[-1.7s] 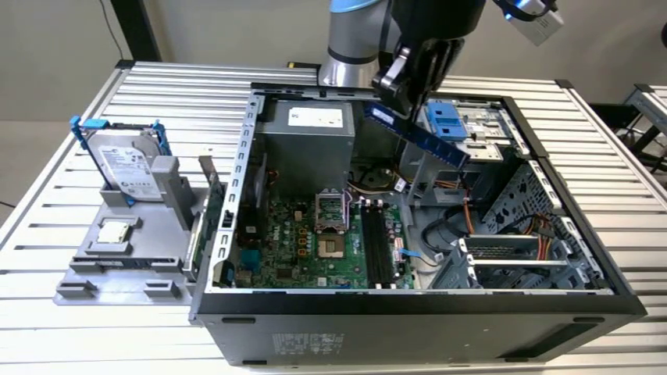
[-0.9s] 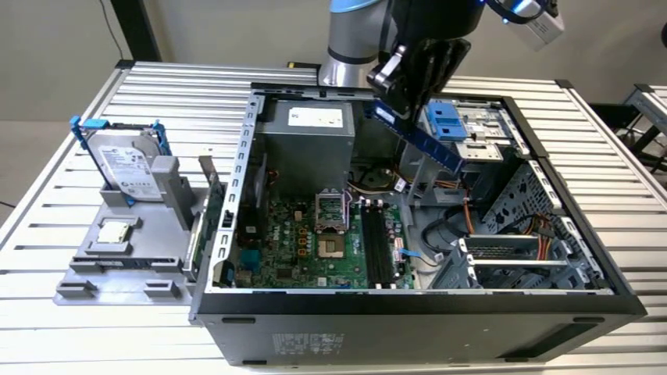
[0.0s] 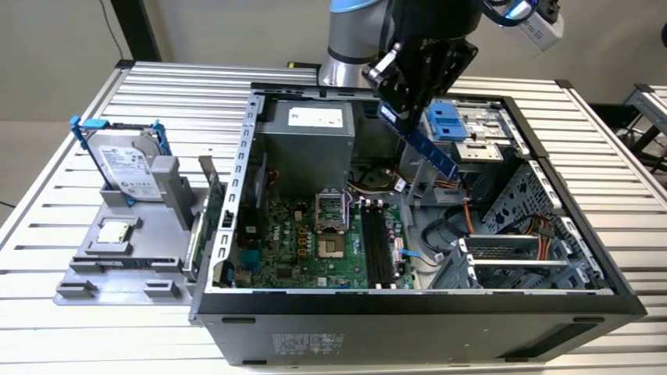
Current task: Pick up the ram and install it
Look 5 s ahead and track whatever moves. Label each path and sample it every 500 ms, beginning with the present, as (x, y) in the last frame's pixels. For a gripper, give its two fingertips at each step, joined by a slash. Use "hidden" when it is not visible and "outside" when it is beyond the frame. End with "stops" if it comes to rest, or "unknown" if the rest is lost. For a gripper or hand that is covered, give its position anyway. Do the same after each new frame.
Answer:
blue RAM stick: (416, 141) (415, 143) (415, 144) (414, 146) (413, 147) (412, 148) (412, 149) (417, 149) (423, 150) (427, 151) (427, 153)
gripper: (405, 130)/(405, 130) (406, 130)/(406, 130) (406, 131)/(406, 131) (406, 132)/(406, 132) (407, 132)/(407, 132) (407, 133)/(407, 133) (407, 133)/(407, 133) (408, 133)/(408, 133) (417, 134)/(417, 134) (424, 136)/(424, 136) (423, 141)/(423, 141)

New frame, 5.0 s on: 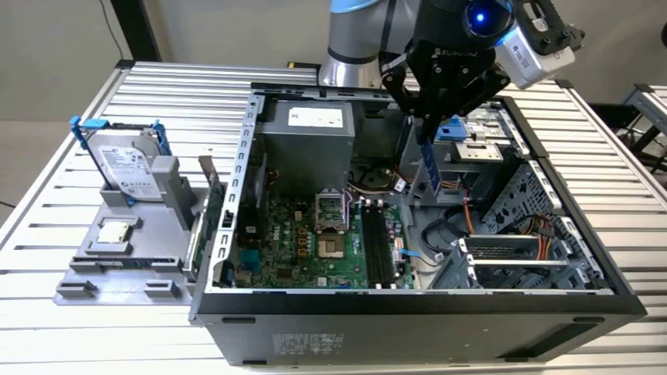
blue RAM stick: (427, 153) (425, 158) (422, 161) (420, 164) (418, 166) (417, 167) (416, 170) (414, 172) (414, 173) stops
gripper: (423, 141)/(423, 141) (421, 146)/(421, 146) (418, 150)/(418, 150) (416, 152)/(416, 152) (414, 153)/(414, 153) (413, 153)/(413, 153) (413, 156)/(413, 156) (412, 159)/(412, 159) stops

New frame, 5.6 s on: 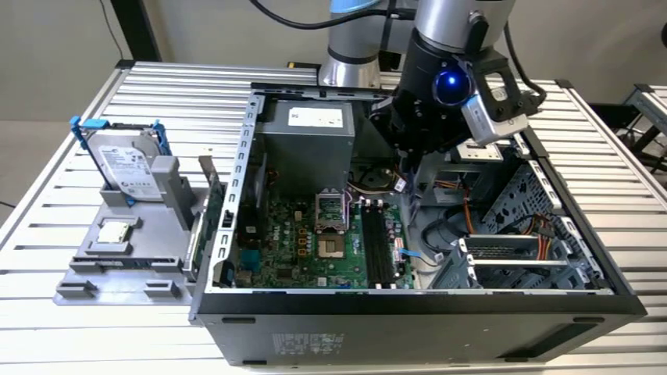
blue RAM stick: (411, 181) (409, 186) (409, 190) (407, 194) (405, 199) (403, 203) (400, 208) (398, 212) (397, 217) (396, 222) (395, 226)
gripper: (409, 168)/(409, 168) (407, 172)/(407, 172) (406, 176)/(406, 176) (405, 179)/(405, 179) (402, 184)/(402, 184) (399, 188)/(399, 188) (398, 192)/(398, 192) (396, 196)/(396, 196) (395, 200)/(395, 200) (394, 205)/(394, 205) (393, 210)/(393, 210)

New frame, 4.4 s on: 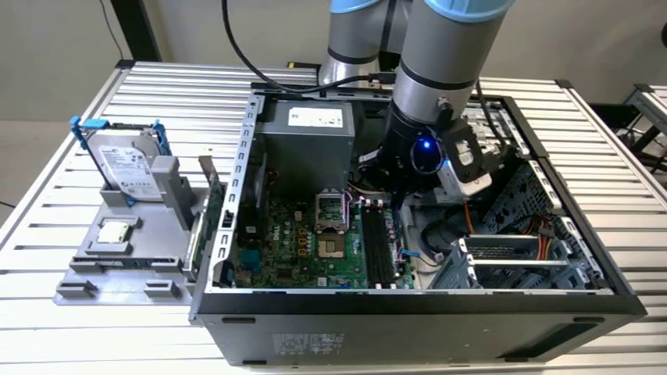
blue RAM stick: (396, 221) (395, 225) (395, 228) (395, 229) (394, 230) (394, 232) (394, 234) (393, 236) stops
gripper: (394, 204)/(394, 204) (393, 209)/(393, 209) (393, 210)/(393, 210) (393, 212)/(393, 212) (393, 215)/(393, 215) (392, 217)/(392, 217) (392, 220)/(392, 220) (391, 222)/(391, 222) stops

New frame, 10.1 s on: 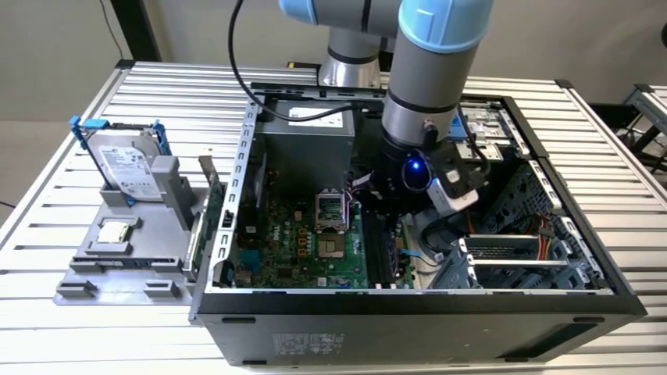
gripper: (388, 227)/(388, 227) (388, 228)/(388, 228) (387, 228)/(387, 228) (387, 228)/(387, 228) (387, 230)/(387, 230) (387, 230)/(387, 230) (416, 225)/(360, 224) (417, 222)/(361, 221) (420, 214)/(363, 212) (421, 212)/(363, 211) (391, 218)/(391, 218)

